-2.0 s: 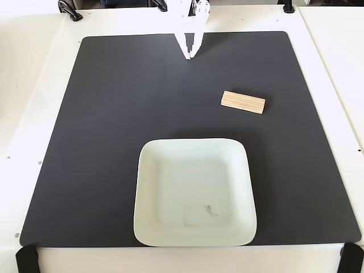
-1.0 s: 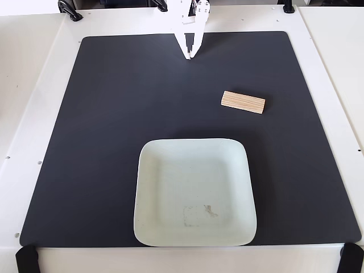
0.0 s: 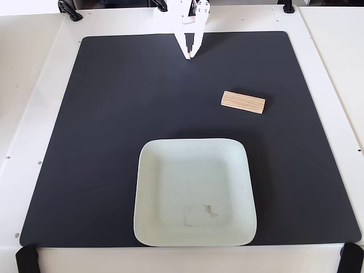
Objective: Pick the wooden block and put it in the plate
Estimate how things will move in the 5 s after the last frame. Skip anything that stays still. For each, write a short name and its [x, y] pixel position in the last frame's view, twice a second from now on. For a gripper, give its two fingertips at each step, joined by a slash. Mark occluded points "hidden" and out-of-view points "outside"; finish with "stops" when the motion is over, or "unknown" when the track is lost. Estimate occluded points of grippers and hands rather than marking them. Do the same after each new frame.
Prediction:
white robot gripper: [188, 59]/[192, 57] [189, 58]/[192, 57] [196, 39]/[199, 38] [217, 36]/[219, 35] [239, 42]/[241, 43] [225, 82]/[225, 85] [236, 89]/[236, 109] [243, 88]/[243, 110] [245, 89]/[244, 110] [244, 95]/[242, 112] [247, 91]/[245, 105]

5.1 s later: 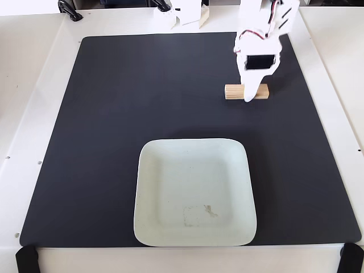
wooden block: [247, 92] [202, 84] [164, 120] [145, 157] [159, 175] [195, 180] [198, 180] [185, 167] [185, 159] [177, 177] [168, 196]
white robot gripper: [249, 87]/[247, 101] [191, 82]/[213, 87] [153, 123]/[179, 125] [136, 160]/[163, 162] [148, 178]/[176, 180] [181, 184]/[210, 184] [185, 184]/[213, 183] [172, 169]/[200, 170] [172, 163]/[200, 163] [170, 159]/[199, 160] [169, 155]/[198, 156]

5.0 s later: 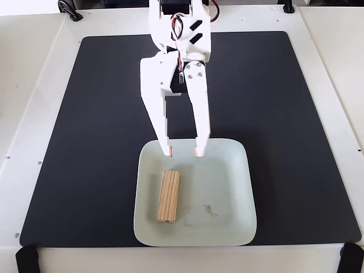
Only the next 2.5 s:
white robot gripper: [169, 155]/[198, 156] [176, 103]/[181, 102] [181, 67]/[185, 66] [183, 60]/[188, 58] stops

